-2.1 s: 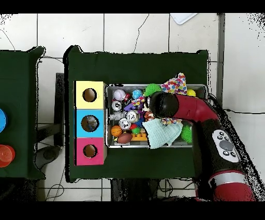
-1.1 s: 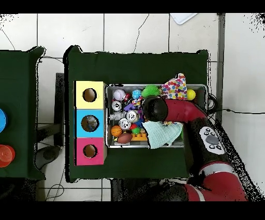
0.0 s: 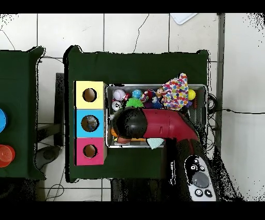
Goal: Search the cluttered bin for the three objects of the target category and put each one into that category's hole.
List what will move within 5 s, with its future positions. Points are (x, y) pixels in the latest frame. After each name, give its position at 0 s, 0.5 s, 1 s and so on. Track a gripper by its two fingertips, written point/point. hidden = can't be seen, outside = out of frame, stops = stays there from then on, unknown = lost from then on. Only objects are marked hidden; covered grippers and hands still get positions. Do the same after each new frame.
green spiky ball: (135, 106) (124, 107) (118, 105) stops
mint and cream cloth: (154, 129) (150, 127) (149, 127) (148, 127) (146, 129) stops
gripper: (135, 113)/(135, 113) (128, 119)/(132, 117) (126, 120)/(134, 118) (129, 120)/(138, 118) (135, 109)/(144, 108) (143, 103)/(151, 102) (143, 102)/(151, 101) (139, 101)/(147, 100) (134, 100)/(142, 98) (139, 101)/(139, 101) (139, 102)/(139, 102)

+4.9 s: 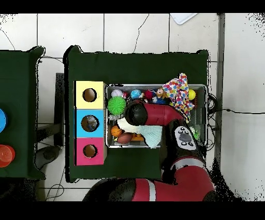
mint and cream cloth: (145, 130) (145, 130) (149, 131) (151, 131) (151, 128) stops
gripper: (139, 101)/(139, 101) (141, 105)/(141, 105) (150, 118)/(150, 118) (160, 124)/(160, 124) (168, 125)/(168, 125) (169, 119)/(174, 118) (165, 112)/(174, 111) (158, 106)/(167, 104) (142, 102)/(150, 100) (129, 105)/(137, 102) (136, 106)/(143, 103)

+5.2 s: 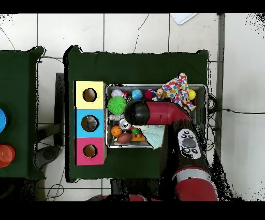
mint and cream cloth: (151, 127) (153, 129) (154, 130) (154, 130) (155, 131) (161, 138) (170, 141) (172, 141) stops
gripper: (140, 107)/(147, 105) (144, 108)/(151, 105) (145, 102)/(152, 100) (149, 100)/(149, 100) (151, 107)/(151, 107) (163, 125)/(163, 125) (176, 132)/(176, 132) (174, 129)/(175, 129) (167, 123)/(175, 122) (166, 121)/(174, 119) (165, 119)/(172, 117)

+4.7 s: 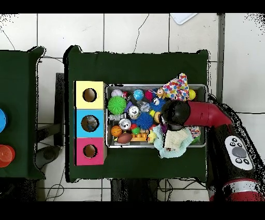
clear plastic bottle: (144, 106) (144, 106) (144, 106) (144, 106) (144, 104) (146, 103) (147, 103) stops
silver drink can: (134, 112) (134, 112) (134, 112) hidden hidden hidden hidden hidden hidden (146, 108) (146, 108)
gripper: (166, 120)/(174, 118) (161, 116)/(169, 114) (146, 107)/(154, 105) (132, 109)/(139, 106) (133, 113)/(140, 109) (140, 112)/(147, 109) (141, 111)/(148, 108) (144, 110)/(146, 109) (150, 110)/(150, 110) (154, 111)/(154, 111) (157, 113)/(157, 113)

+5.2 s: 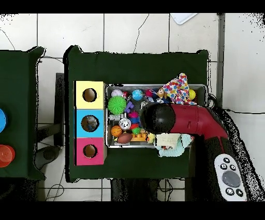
silver drink can: (146, 108) (146, 108) (146, 108) (146, 108) (146, 108) (146, 108) (146, 108) (146, 108) (146, 109) (141, 109) (140, 108)
gripper: (159, 112)/(159, 112) (154, 110)/(162, 108) (152, 100)/(160, 98) (154, 89)/(162, 86) (156, 82)/(164, 80) (151, 91)/(159, 89) (149, 100)/(157, 98) (149, 102)/(157, 100) (145, 104)/(152, 102) (143, 106)/(145, 105) (142, 105)/(143, 104)

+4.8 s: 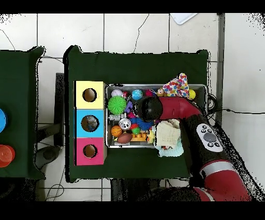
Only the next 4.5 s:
gripper: (142, 106)/(144, 105) (142, 104)/(144, 104) (138, 107)/(140, 106) (118, 112)/(120, 111) (92, 119)/(94, 118) (80, 121)/(83, 120) (90, 125)/(92, 125) (93, 129)/(102, 127) (95, 131)/(103, 129) (99, 129)/(108, 127)

